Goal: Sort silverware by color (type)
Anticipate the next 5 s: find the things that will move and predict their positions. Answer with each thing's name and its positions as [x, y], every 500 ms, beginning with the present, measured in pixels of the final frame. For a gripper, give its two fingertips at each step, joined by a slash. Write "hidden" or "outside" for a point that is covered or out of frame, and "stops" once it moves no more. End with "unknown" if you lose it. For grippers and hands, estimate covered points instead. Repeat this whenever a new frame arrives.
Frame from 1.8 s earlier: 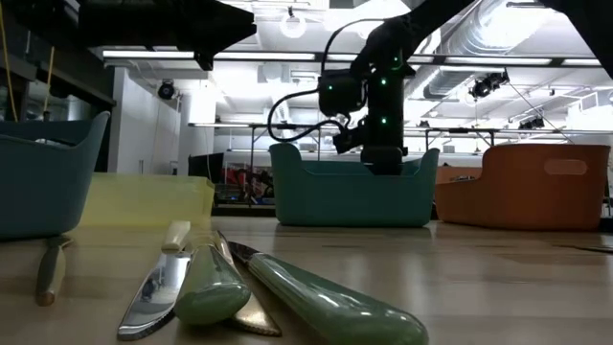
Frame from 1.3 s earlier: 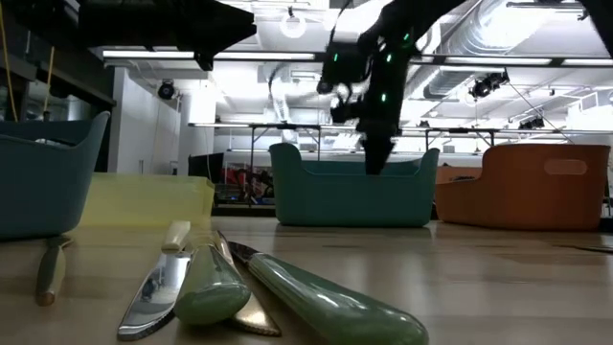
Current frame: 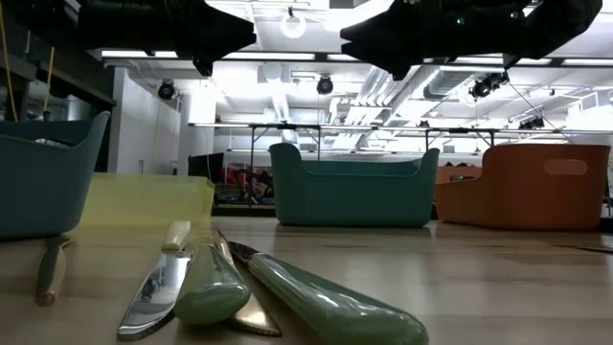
cream-handled knife: [161, 280] [161, 280] [161, 280] [161, 280] [161, 280] [158, 280] [149, 281] [171, 275] [224, 234] [253, 152] [283, 70]
knife with glossy green handle: [210, 278] [210, 278] [210, 278] [210, 278] [210, 278] [209, 279] [205, 279] [224, 271] [255, 262] stops
knife with glossy green handle: [323, 297] [323, 297] [323, 297] [323, 297] [323, 297] [323, 297] [323, 297] [343, 294] [375, 288] [379, 286] [383, 285]
gold serrated knife: [239, 286] [239, 286] [239, 286] [239, 286] [239, 286] [239, 286] [242, 284] [258, 281] [279, 277] [284, 276] [289, 275]
robot's left gripper: [256, 37]/[254, 29] [256, 36]/[254, 28] [271, 16]/[264, 5] [217, 66]/[160, 49] [210, 213]/[146, 227] [186, 248]/[118, 262] [162, 255]/[91, 259] [166, 254]/[141, 256] [154, 251]/[147, 251] [88, 197]/[79, 195] [254, 89]/[251, 87]

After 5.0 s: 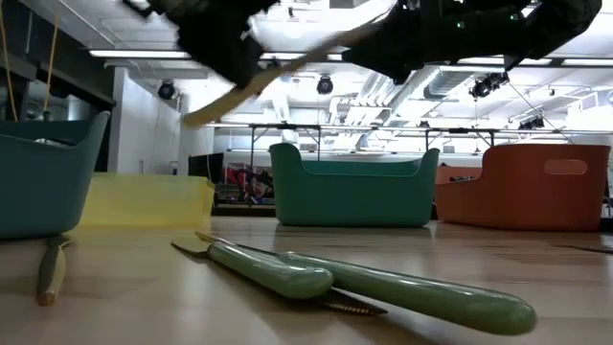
cream-handled knife: [283, 70] [269, 37] [278, 46] [291, 53] [307, 58] [308, 58] [322, 60] [336, 58] [345, 52] stops
robot's left gripper: [254, 89]/[251, 87] [277, 11]/[276, 10] [285, 34]/[285, 32] [287, 37]/[287, 35] [314, 50]/[314, 48] [313, 47]/[314, 44] [310, 48]/[311, 43] [258, 27]/[257, 20] [247, 34]/[245, 27] stops
robot's right gripper: [341, 43]/[341, 55] [341, 36]/[341, 49] [341, 25]/[341, 39] [339, 24]/[340, 39] [306, 26]/[309, 41] [309, 38]/[309, 39] [316, 40]/[316, 41] [348, 38]/[348, 40] [348, 36]/[348, 37] [348, 36]/[348, 37] [337, 35]/[337, 36]

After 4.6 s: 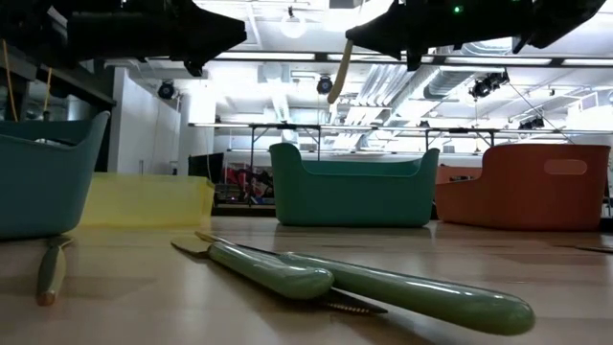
cream-handled knife: [347, 52] [345, 54] [349, 100] [356, 151] [361, 177] hidden hidden hidden hidden hidden hidden
robot's left gripper: [247, 35]/[246, 27] [247, 34]/[246, 27] [246, 34]/[245, 27] [228, 19]/[226, 11] [226, 28]/[224, 21] [226, 28]/[224, 21] [226, 28]/[224, 21] [226, 33]/[225, 26] [226, 37]/[225, 29] stops
robot's right gripper: [348, 37]/[348, 38] [337, 38]/[338, 38] [336, 81]/[336, 81] [347, 148]/[347, 148] [357, 192]/[358, 192] [351, 200]/[352, 200] [346, 200]/[351, 199] [352, 157]/[356, 157] [360, 122]/[365, 126] [338, 34]/[341, 47] [337, 32]/[340, 45]

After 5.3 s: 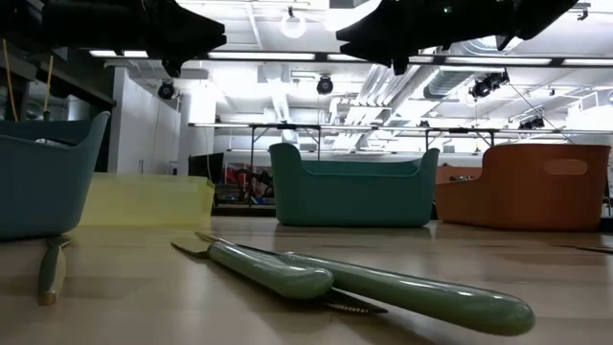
slim green knife with silver collar: [605, 250] [605, 250] [605, 250] [605, 250] [605, 250] [605, 250] [605, 250] [605, 250] [605, 250] [601, 250] [573, 248]
robot's left gripper: [226, 39]/[225, 31] [226, 40]/[225, 31] [226, 40]/[225, 31] [226, 40]/[225, 31] [227, 39]/[225, 30] [226, 38]/[225, 28] [265, 13]/[262, 1] [299, 34]/[298, 23] [299, 31]/[298, 21] [299, 31]/[297, 21] [282, 19]/[280, 8]
robot's right gripper: [338, 37]/[340, 49] [338, 38]/[340, 50] [338, 39]/[340, 52] [338, 39]/[340, 52] [337, 29]/[338, 45] [438, 28]/[442, 52] [577, 27]/[588, 54] outside outside outside outside

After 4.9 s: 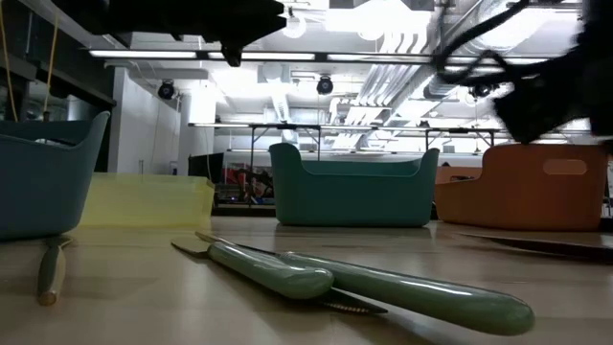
slim green knife with silver collar: [592, 251] [498, 236] [482, 241] [482, 241] [482, 241] [483, 241] [493, 241] [508, 241] stops
robot's left gripper: [286, 21]/[284, 10] [274, 32]/[272, 22] [271, 56]/[270, 49] [325, 97]/[324, 97] [373, 192]/[373, 192] [362, 223]/[362, 223] [361, 243]/[361, 243] [363, 262]/[363, 262] [363, 262]/[363, 262] [363, 261]/[363, 261] [352, 233]/[352, 233]
robot's right gripper: outside [505, 236]/[505, 236] [486, 209]/[486, 209] [520, 134]/[520, 134] [523, 119]/[523, 119] [524, 119]/[524, 119] [523, 119]/[523, 119] [552, 136]/[550, 137] outside/[602, 239] outside outside

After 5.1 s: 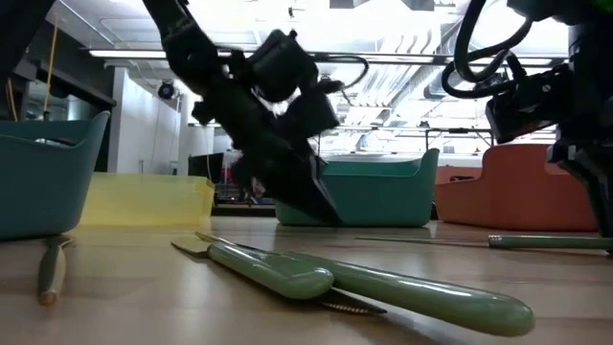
slim green knife with silver collar: [508, 241] [511, 228] [487, 194] [463, 160] [392, 114] [288, 59] [277, 47] [254, 55] [251, 54] [249, 53] [234, 61]
robot's left gripper: [340, 224]/[340, 224] [301, 220]/[301, 220] [308, 192]/[308, 192] [304, 60]/[304, 60] outside outside [230, 47]/[230, 47] [228, 48]/[227, 38] [245, 54]/[245, 38] [255, 53]/[256, 42] [246, 61]/[247, 60]
robot's right gripper: outside outside outside/[610, 189] [608, 157]/[599, 160] [496, 182]/[493, 182] [310, 93]/[311, 96] [290, 80]/[291, 82] [263, 93]/[265, 95] [258, 90]/[259, 92] [256, 88]/[258, 90] [259, 87]/[266, 93]

